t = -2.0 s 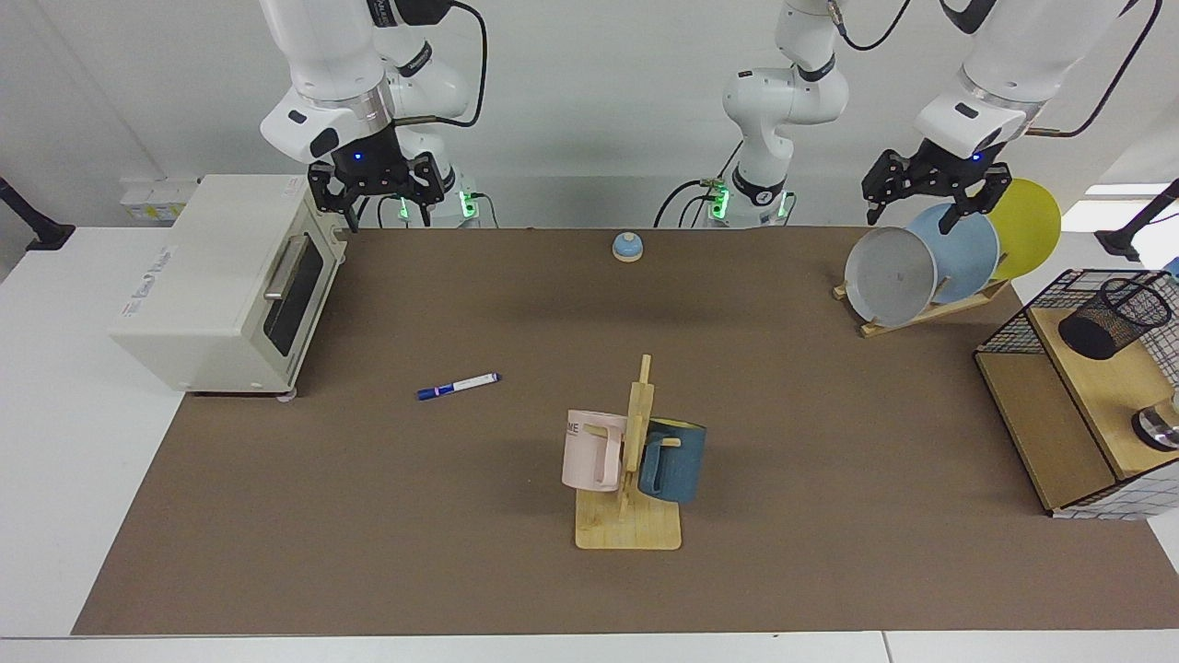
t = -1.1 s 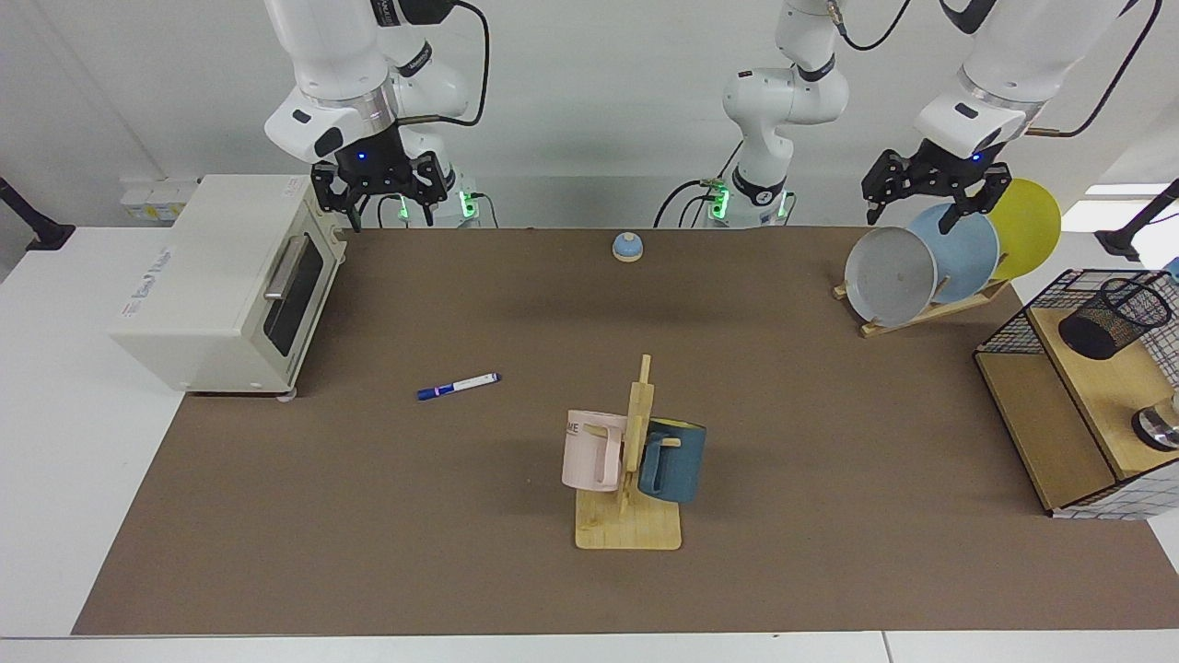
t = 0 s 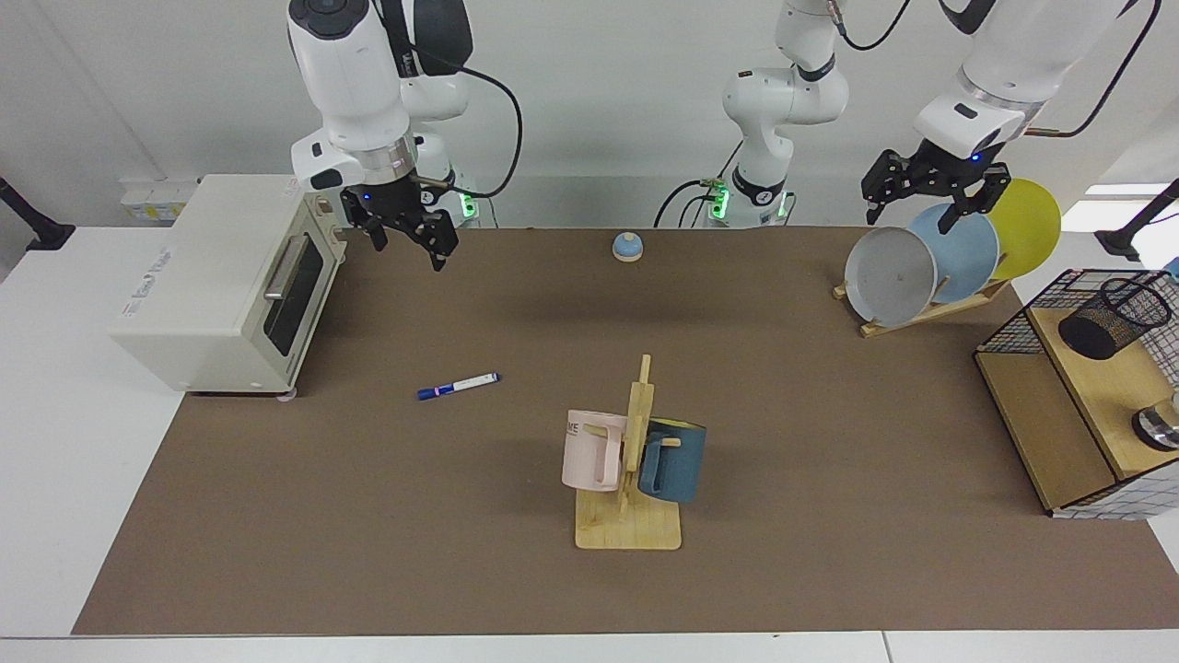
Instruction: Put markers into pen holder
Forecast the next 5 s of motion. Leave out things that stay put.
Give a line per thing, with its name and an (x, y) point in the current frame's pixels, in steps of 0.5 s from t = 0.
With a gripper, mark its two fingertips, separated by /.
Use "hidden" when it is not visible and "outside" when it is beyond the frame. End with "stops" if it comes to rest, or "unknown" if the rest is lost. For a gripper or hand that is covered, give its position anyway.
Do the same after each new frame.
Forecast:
white marker with blue cap: (459, 387) (459, 387) (459, 387) (459, 387) (459, 387) (456, 383) (459, 347) (496, 270) (590, 207) (636, 201) (659, 207)
robot's left gripper: (872, 221)/(940, 229) (872, 221)/(940, 228) (873, 216)/(941, 223) (869, 211)/(936, 218) (868, 211)/(935, 218) (868, 210)/(934, 217) (869, 206)/(927, 215) (858, 211)/(923, 224) (849, 204)/(913, 222) (823, 191)/(866, 230) (738, 187)/(766, 228)
robot's right gripper: (393, 257)/(442, 280) (427, 310)/(446, 350) (432, 342)/(440, 383) (442, 362)/(450, 402) (446, 368)/(453, 402) (447, 384)/(449, 392) (443, 361)/(444, 368) (479, 279)/(482, 287) (580, 210)/(583, 216) (622, 204)/(624, 210) (646, 211)/(650, 217)

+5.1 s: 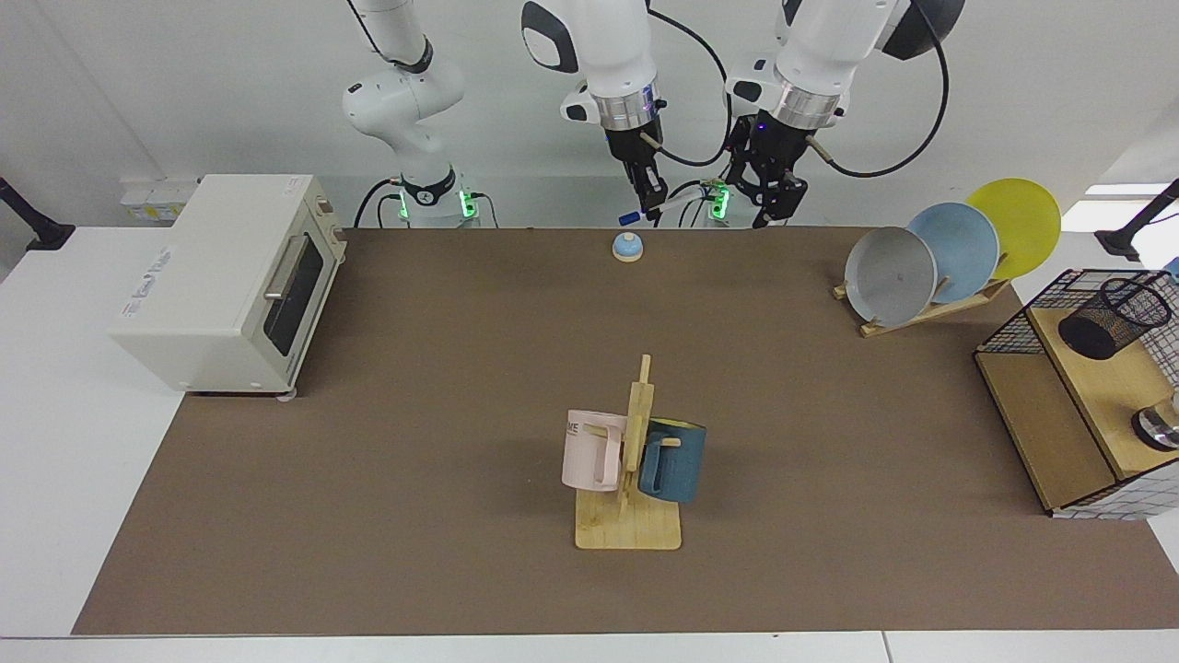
white marker with blue cap: (661, 208) (667, 215) (670, 216) (669, 219) (669, 221) (670, 223) (674, 226) (687, 232) (738, 241) (811, 242) (881, 236)
robot's left gripper: (732, 186)/(759, 226) (700, 178)/(719, 217) (683, 190)/(701, 230) (683, 204)/(693, 226) (684, 212)/(688, 220) (683, 214)/(688, 222) (687, 218)/(692, 226) (713, 228)/(718, 235) (769, 230)/(777, 237) (823, 225)/(831, 231) (912, 211)/(921, 217)
robot's right gripper: (649, 211)/(653, 217) (657, 219)/(661, 225) (660, 219)/(664, 225) (659, 221)/(663, 226) (658, 223)/(662, 229) (644, 228)/(653, 244) (549, 250)/(578, 284) (438, 281)/(488, 298) (393, 255)/(452, 260) (381, 227)/(443, 227) (358, 238)/(420, 239)

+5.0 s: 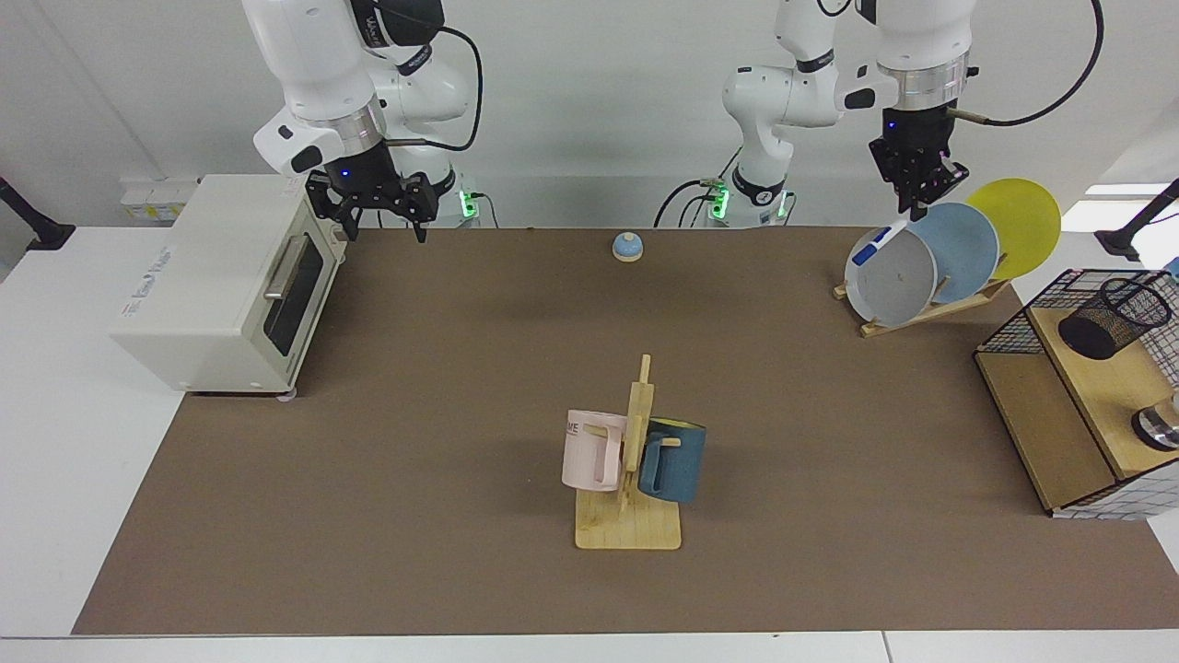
white marker with blue cap: (884, 236) (933, 229) (1060, 204) (1113, 207) (1165, 237) (1176, 269) (1176, 279) (1174, 290) (1172, 293) (1163, 294) (1153, 297)
robot's left gripper: (914, 211)/(924, 216) (997, 184)/(1007, 188) (1113, 163)/(1123, 168) outside outside outside outside outside outside outside outside

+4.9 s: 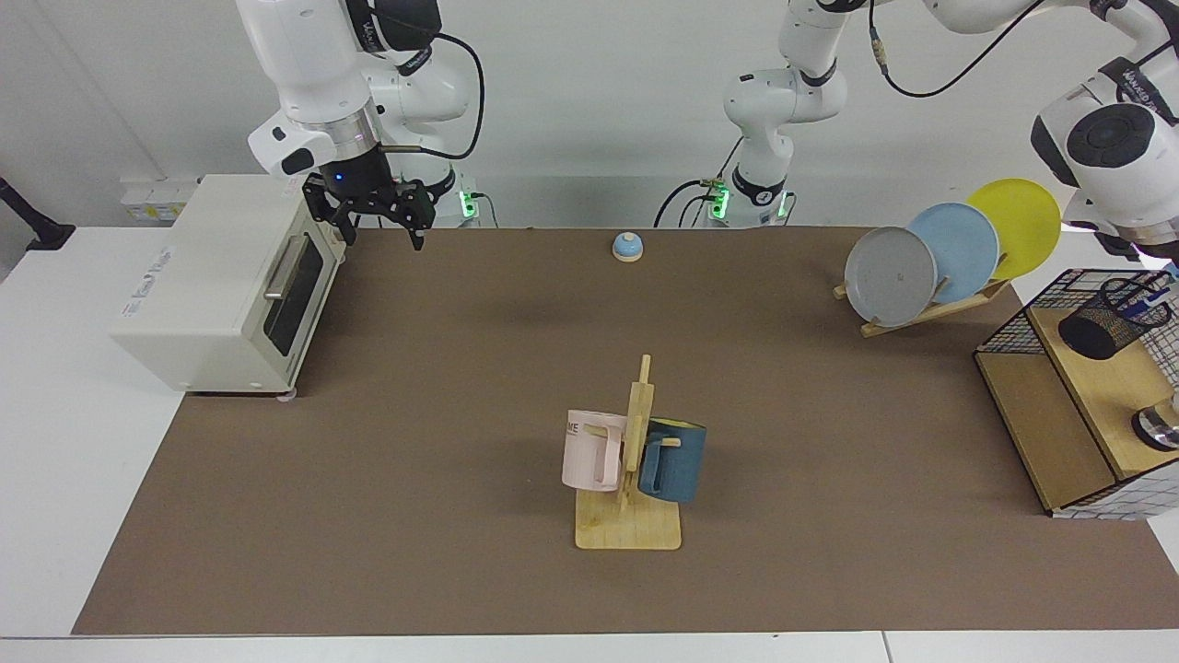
white marker with blue cap: (1155, 296) (1143, 302) (1129, 305) stops
robot's left gripper: outside (1177, 274)/outside (1164, 277)/(1170, 287) (1154, 277)/(1160, 286) (1149, 269)/(1164, 293) (1171, 243)/outside (1137, 203)/outside (963, 209)/(1033, 235) (853, 212)/(919, 228) stops

